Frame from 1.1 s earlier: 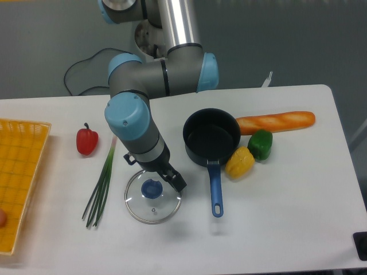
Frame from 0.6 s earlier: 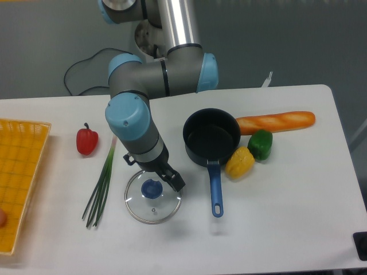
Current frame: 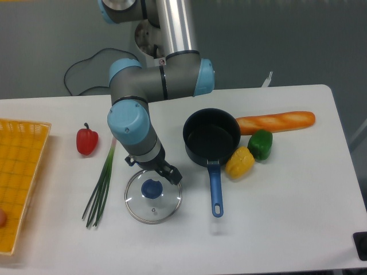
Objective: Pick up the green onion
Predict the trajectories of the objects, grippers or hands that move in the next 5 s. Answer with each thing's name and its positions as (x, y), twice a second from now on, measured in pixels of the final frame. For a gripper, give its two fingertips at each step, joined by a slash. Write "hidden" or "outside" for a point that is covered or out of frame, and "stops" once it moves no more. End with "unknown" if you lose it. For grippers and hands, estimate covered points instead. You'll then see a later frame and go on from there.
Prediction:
gripper: (173, 180)/(149, 164) (160, 176)/(134, 163) (147, 175)/(122, 163) (142, 170)/(117, 158) (136, 171)/(111, 159) (129, 164)/(104, 154) (125, 155)/(101, 144) (127, 150)/(105, 136) (128, 142)/(107, 128) (125, 138)/(105, 124) (123, 137)/(103, 123)

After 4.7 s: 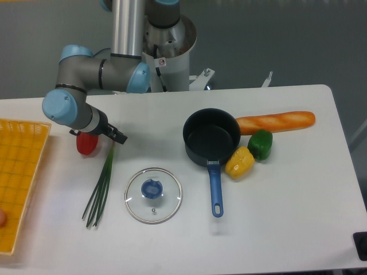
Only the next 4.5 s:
green onion: (103, 180) (103, 180) (103, 180) (103, 180) (103, 180) (89, 175) (83, 176) (92, 183) (107, 193) (118, 195)
gripper: (124, 138)/(104, 124) (122, 137)/(102, 123) (122, 139)/(102, 125) (124, 139)/(104, 126) (123, 138)/(108, 128) (120, 136)/(113, 131) (117, 141)/(113, 138) (131, 146)/(126, 143) (150, 161)/(146, 157) (169, 161)/(165, 157)

